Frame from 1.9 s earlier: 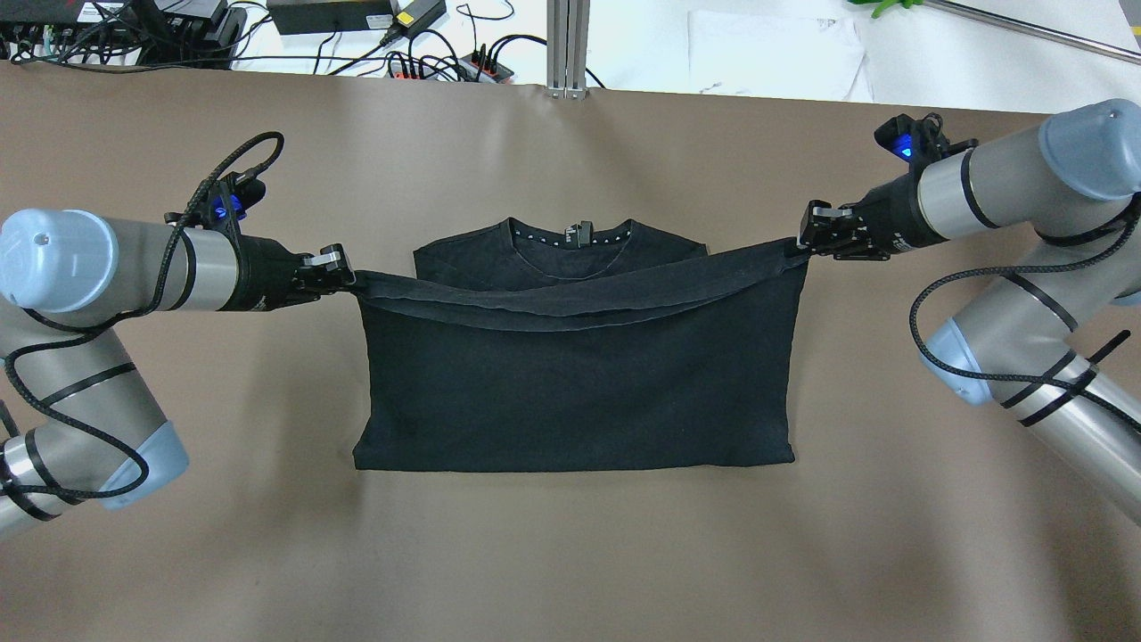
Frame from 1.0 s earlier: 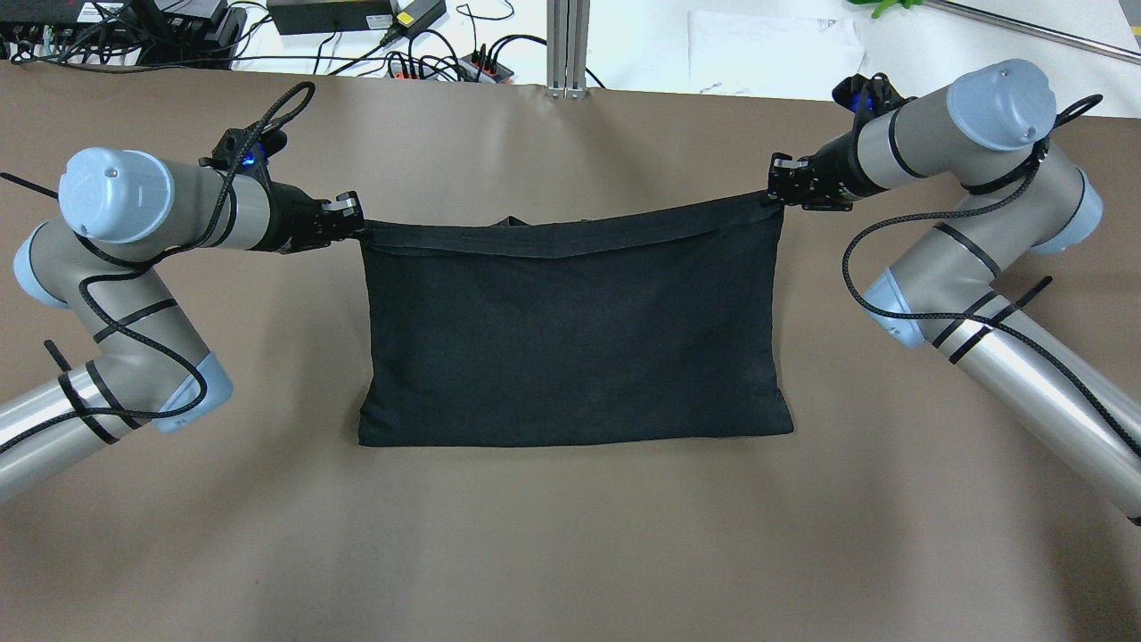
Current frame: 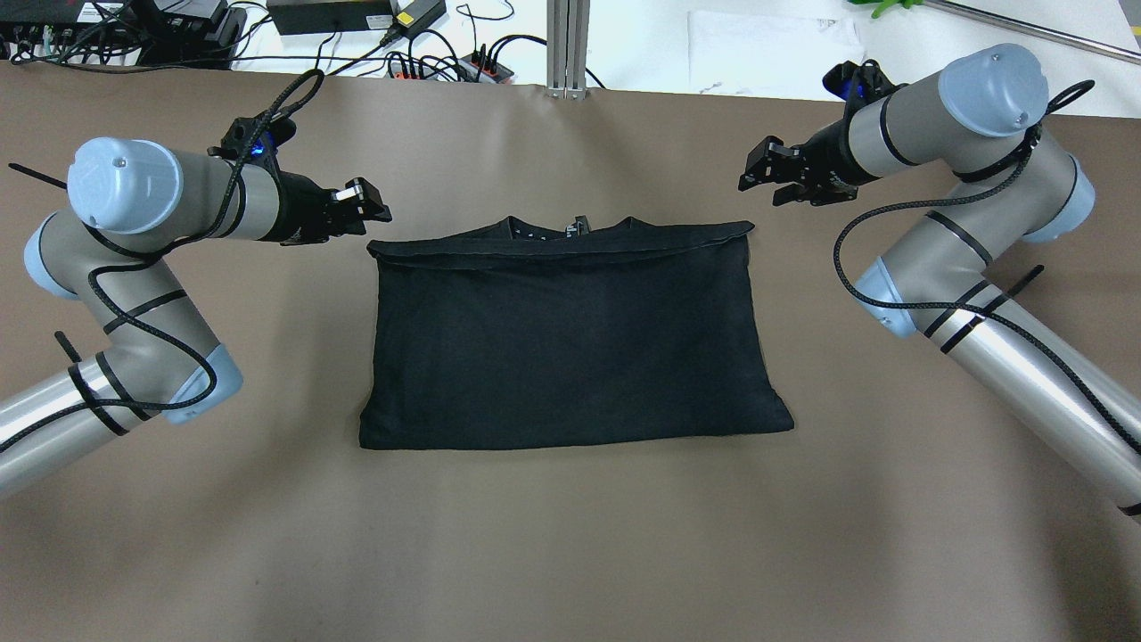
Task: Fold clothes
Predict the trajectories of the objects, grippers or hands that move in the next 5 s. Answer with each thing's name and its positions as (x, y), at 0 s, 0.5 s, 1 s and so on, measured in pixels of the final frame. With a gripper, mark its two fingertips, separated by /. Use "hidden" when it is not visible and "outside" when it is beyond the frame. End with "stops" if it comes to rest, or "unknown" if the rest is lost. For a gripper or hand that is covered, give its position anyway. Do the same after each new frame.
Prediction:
black T-shirt: (569, 337) (569, 337) (569, 337) (569, 337) (569, 337) (569, 337) (569, 337) (567, 349) (564, 386) (563, 427) (562, 449)
robot's left gripper: (359, 222)/(388, 207) (337, 218)/(388, 193) (335, 211)/(386, 186) (333, 210)/(384, 184) (332, 209)/(383, 184) (331, 211)/(382, 185) (330, 211)/(381, 186) (328, 210)/(379, 186) (320, 215)/(371, 190) (314, 217)/(365, 193) (314, 251)/(366, 227)
robot's right gripper: (740, 191)/(788, 213) (786, 276)/(834, 299) (767, 348)/(814, 373) (759, 377)/(805, 403) (751, 393)/(798, 418) (749, 403)/(793, 426) (764, 418)/(770, 421) (740, 468)/(743, 469) (666, 596)/(669, 597) (630, 634)/(645, 638) (648, 501)/(703, 525)

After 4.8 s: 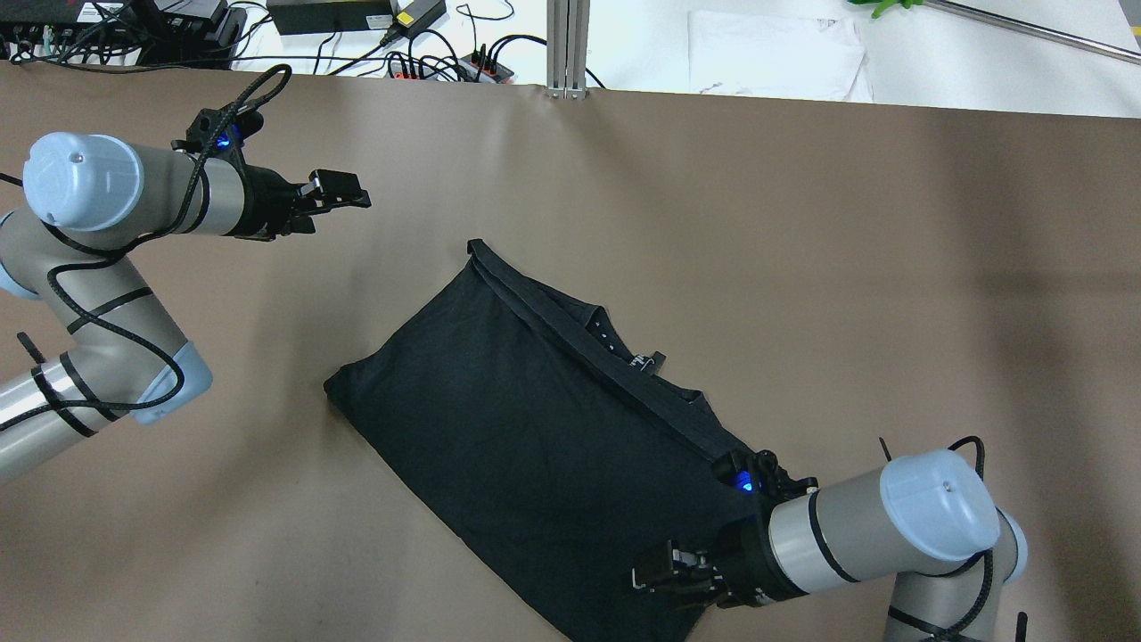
black T-shirt: (562, 449) (562, 449) (562, 449) (562, 449) (562, 449) (563, 449) (563, 448) (553, 407) (542, 366) (538, 353) (538, 355)
robot's left gripper: (318, 222)/(369, 198) (309, 302)/(360, 277) (312, 369)/(361, 348) (305, 392)/(354, 374) (325, 402)/(373, 386) (360, 399)/(368, 397) (367, 360)/(369, 360) (407, 245)/(408, 244) (460, 173)/(462, 172) (473, 160)/(479, 158) (433, 141)/(479, 131)
robot's right gripper: (628, 574)/(669, 587) (670, 449)/(723, 474) (677, 417)/(730, 444) (677, 412)/(730, 439) (680, 412)/(732, 439) (682, 413)/(735, 440) (683, 413)/(735, 440) (683, 408)/(735, 436) (691, 396)/(743, 424) (693, 391)/(747, 417) (657, 363)/(721, 376)

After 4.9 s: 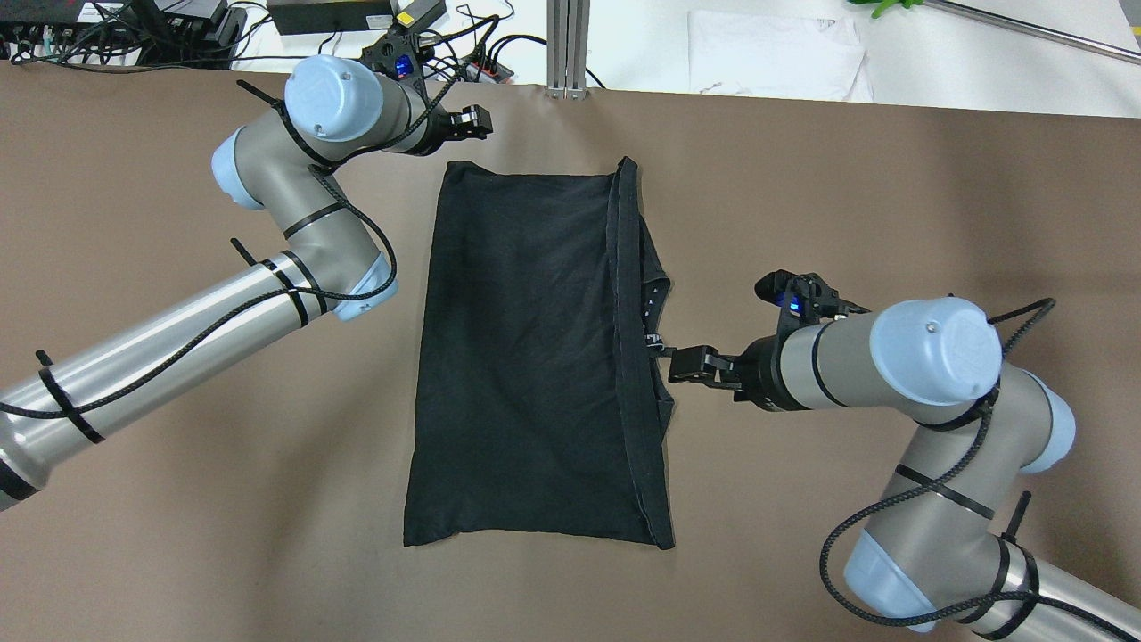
robot's left gripper: (444, 143)/(484, 134) (390, 137)/(445, 126) (366, 133)/(421, 124) (357, 141)/(411, 132) (355, 142)/(410, 133) (357, 144)/(412, 135) (361, 145)/(415, 135) (371, 143)/(426, 132) stops
robot's right gripper: (669, 370)/(730, 387) (607, 343)/(675, 350) (583, 327)/(647, 331) (596, 324)/(656, 326) (602, 319)/(660, 320) (613, 318)/(671, 316) (620, 310)/(678, 308) (654, 300)/(711, 292) (733, 282)/(790, 270) (727, 275)/(785, 266) (654, 297)/(713, 292)

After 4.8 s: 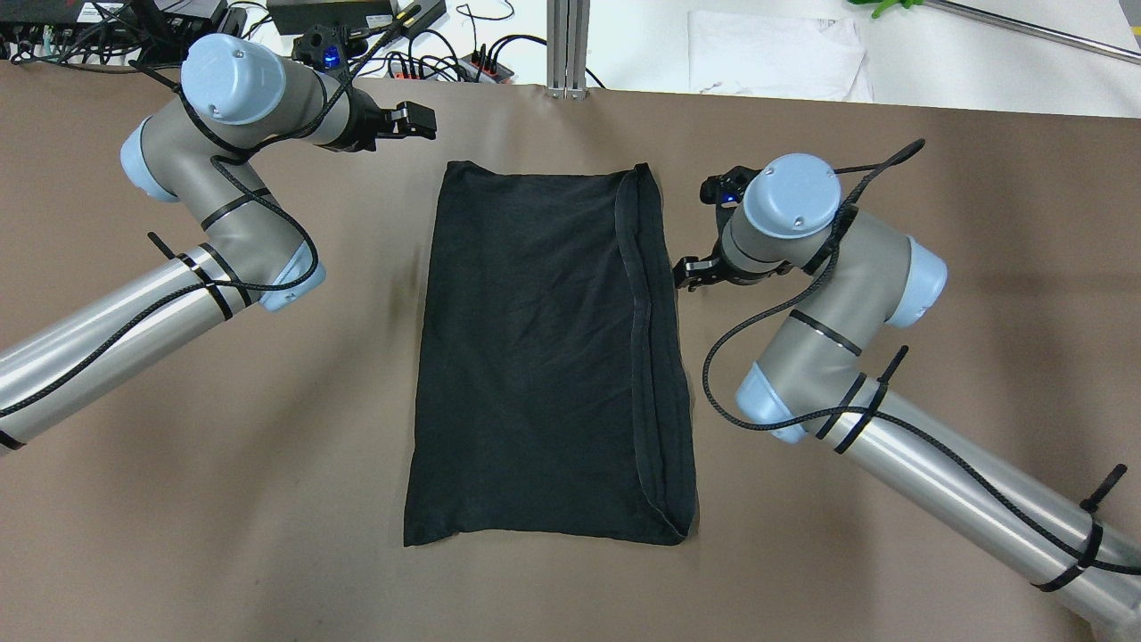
robot's right gripper: (685, 289)/(743, 282) (633, 315)/(692, 311) (628, 331)/(687, 326) (640, 329)/(698, 324) (661, 324)/(719, 319) (690, 302)/(749, 295) (645, 267)/(706, 260) (606, 216)/(664, 209) (602, 224)/(654, 217) (599, 228)/(640, 221) (619, 211)/(656, 205)

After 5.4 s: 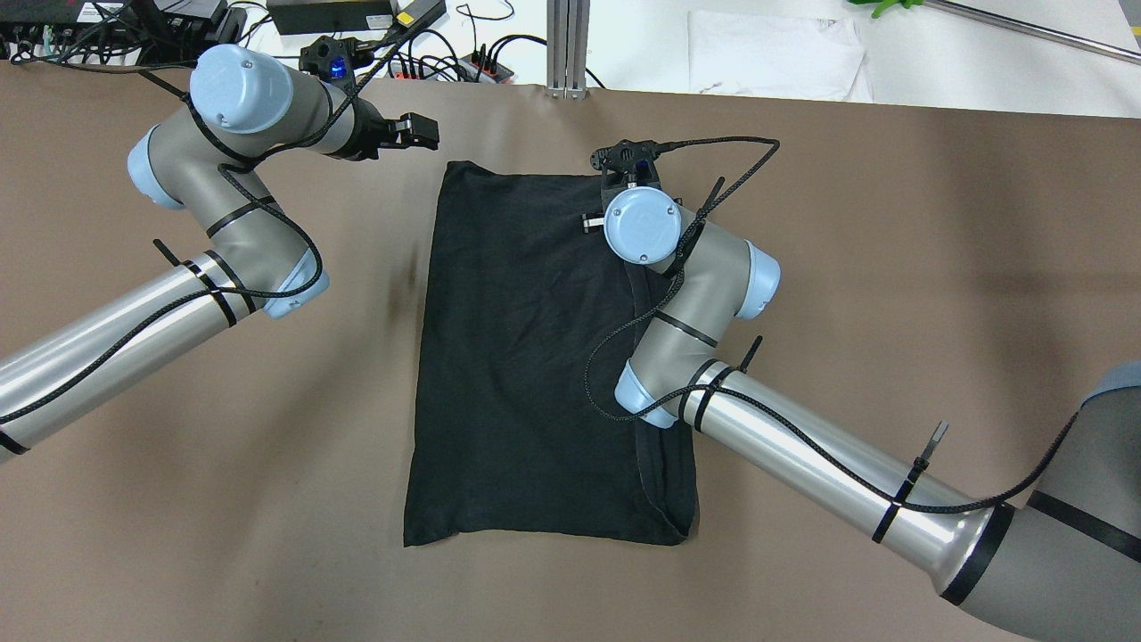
black T-shirt: (549, 358) (549, 358) (549, 358) (549, 358) (554, 353) (559, 347) (560, 346) (560, 346) (566, 342) (574, 337) (581, 333)
robot's right gripper: (621, 205)/(657, 200) (605, 196)/(644, 190) (622, 198)/(639, 195) (637, 184)/(638, 184) (661, 170)/(662, 170) (654, 175)/(669, 172) (608, 209)/(662, 202) (630, 218)/(661, 213) (649, 210)/(652, 209) (697, 213)/(701, 212) (691, 220)/(717, 214)

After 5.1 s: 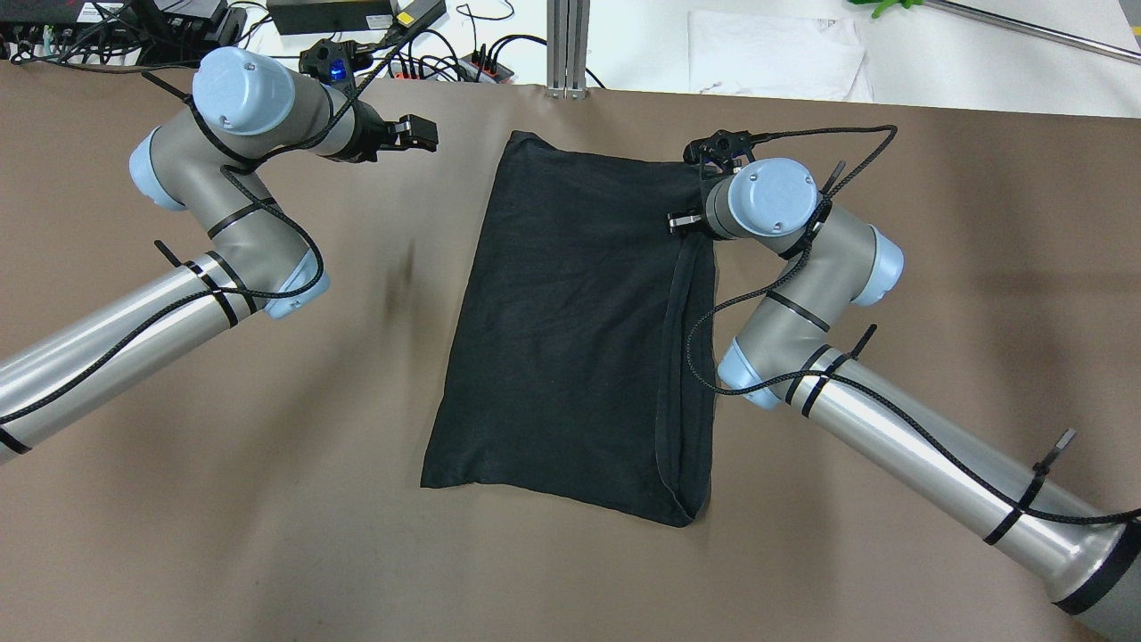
robot's right gripper: (682, 224)/(723, 217) (681, 247)/(737, 245) (679, 239)/(735, 239) (683, 218)/(738, 217) (690, 214)/(744, 213) (735, 245)/(789, 240) (752, 247)/(810, 245) (692, 261)/(752, 268) (664, 271)/(721, 278) (661, 272)/(717, 279) (690, 291)/(746, 298)

